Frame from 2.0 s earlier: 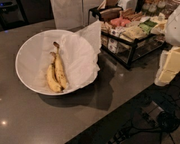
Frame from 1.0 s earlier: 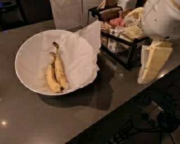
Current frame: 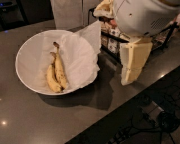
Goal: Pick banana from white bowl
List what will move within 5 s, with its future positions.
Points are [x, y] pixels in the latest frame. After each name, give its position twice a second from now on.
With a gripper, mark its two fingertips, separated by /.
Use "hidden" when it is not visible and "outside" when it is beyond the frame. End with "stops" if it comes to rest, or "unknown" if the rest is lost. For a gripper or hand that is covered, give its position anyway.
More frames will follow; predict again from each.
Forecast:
robot gripper: [94, 14]/[123, 84] [94, 13]/[124, 84] [92, 12]/[123, 83] [66, 28]/[103, 87] [45, 39]/[87, 88] [31, 45]/[75, 87] [30, 48]/[71, 85] [33, 50]/[71, 85] [36, 55]/[67, 84] [39, 61]/[61, 82] [43, 62]/[61, 80]

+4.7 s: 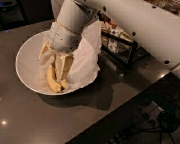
robot gripper: [40, 64]/[59, 82] [45, 62]/[62, 80] [49, 62]/[66, 79] [46, 59]/[64, 75] [43, 53]/[63, 70] [41, 49]/[65, 69] [43, 49]/[62, 66] [43, 46]/[61, 61] [41, 46]/[58, 60] [41, 52]/[57, 67] [47, 53]/[62, 71]

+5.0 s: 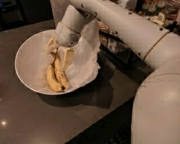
robot gripper: [47, 53]/[62, 71] [49, 50]/[65, 68] [52, 47]/[68, 65] [50, 46]/[66, 63] [46, 47]/[62, 64] [45, 51]/[59, 65] [47, 55]/[57, 66] [49, 59]/[55, 67] [49, 60]/[57, 69] [53, 62]/[56, 65] [55, 63]/[58, 65]

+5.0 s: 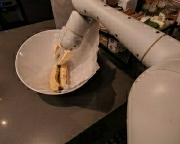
robot gripper: [55, 63]/[58, 65] [55, 59]/[58, 62] [51, 52]/[55, 55] [51, 50]/[55, 52] [51, 47]/[55, 49] [51, 49]/[56, 53] [48, 50]/[57, 59] [43, 45]/[61, 63] [45, 50]/[57, 62] [50, 52]/[60, 63] [52, 53]/[62, 64]

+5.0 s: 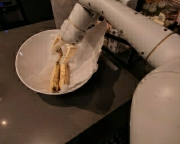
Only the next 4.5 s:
yellow banana: [55, 75] [56, 75] [56, 75] [56, 75] [56, 74] [57, 68] [58, 58] [61, 50] [59, 43] [60, 42]
robot gripper: [52, 53]/[62, 64] [55, 54]/[60, 62] [56, 56]/[60, 61] [57, 56]/[60, 61] [58, 56]/[61, 59] [60, 48]/[63, 52] [60, 39]/[64, 43] [58, 25]/[62, 30] [55, 14]/[60, 20] [52, 10]/[58, 17]

